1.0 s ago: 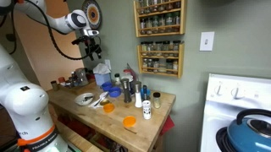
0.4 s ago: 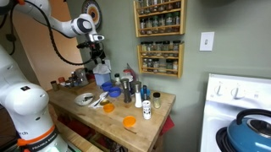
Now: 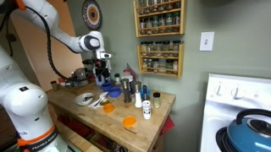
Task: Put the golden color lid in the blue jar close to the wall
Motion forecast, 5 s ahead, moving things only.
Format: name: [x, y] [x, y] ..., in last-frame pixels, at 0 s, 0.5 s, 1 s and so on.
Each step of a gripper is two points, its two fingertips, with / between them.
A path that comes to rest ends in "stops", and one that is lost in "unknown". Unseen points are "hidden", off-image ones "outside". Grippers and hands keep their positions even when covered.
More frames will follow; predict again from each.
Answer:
gripper: [107, 83]/[101, 82] [107, 86]/[100, 84] [105, 96]/[97, 92] [102, 100]/[96, 96] [104, 100]/[97, 95] [107, 102]/[103, 98] [109, 102]/[106, 100] [108, 104]/[106, 103] [106, 105]/[106, 105] stops

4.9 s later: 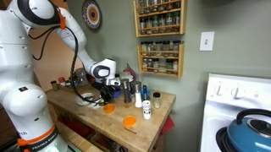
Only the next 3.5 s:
golden lid: [104, 103] [104, 101] [103, 95] [101, 88] [101, 84] [103, 83] [106, 83] [107, 84]
gripper: [106, 106]/[105, 105] [106, 105]/[106, 105] [107, 96]/[107, 96] [100, 88]/[100, 88] [100, 86]/[100, 86] [104, 83]/[104, 83] [107, 83]/[107, 83] [108, 84]/[108, 84]

